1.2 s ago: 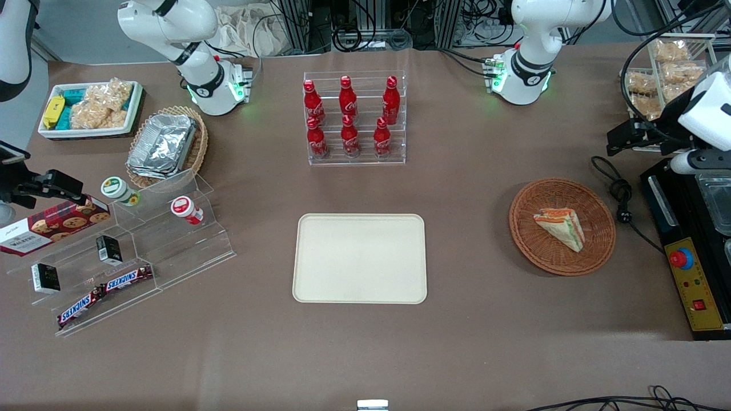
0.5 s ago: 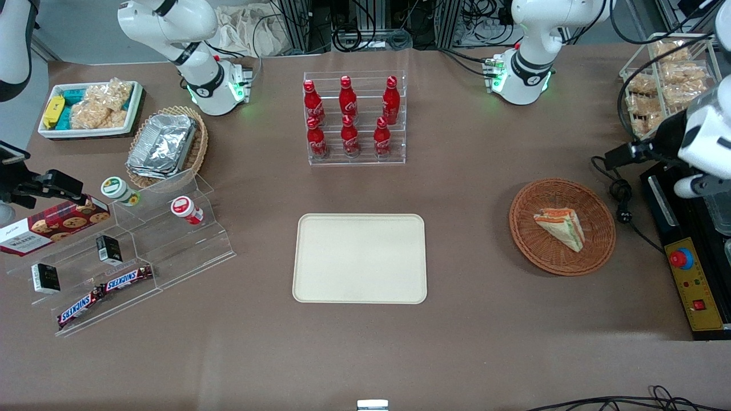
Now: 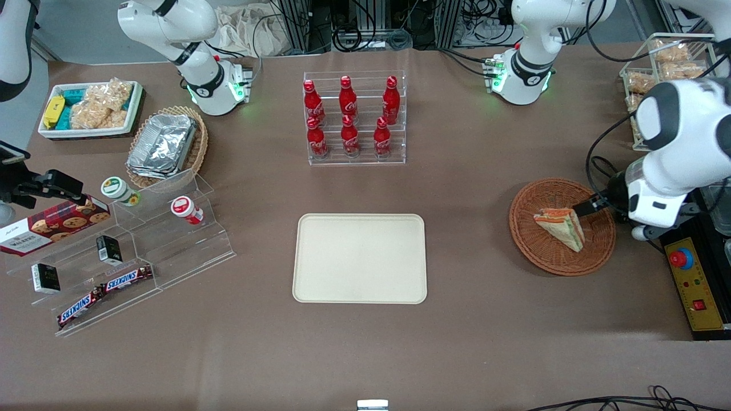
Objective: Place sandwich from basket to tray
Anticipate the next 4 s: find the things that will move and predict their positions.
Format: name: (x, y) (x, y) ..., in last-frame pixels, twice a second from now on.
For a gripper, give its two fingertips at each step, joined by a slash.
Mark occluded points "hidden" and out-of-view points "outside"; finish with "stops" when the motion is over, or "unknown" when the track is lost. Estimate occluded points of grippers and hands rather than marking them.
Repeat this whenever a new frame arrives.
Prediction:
triangular wrapped sandwich: (562, 227) (562, 227) (564, 229) (561, 229) (520, 217) (437, 236) (415, 248) stops
gripper: (579, 216)/(608, 199) (559, 233)/(579, 212) (556, 235)/(567, 220) (568, 233)/(575, 225) (512, 213)/(519, 210) (424, 224)/(431, 224) (409, 244)/(418, 244) (401, 254)/(432, 254) (474, 230)/(514, 226)

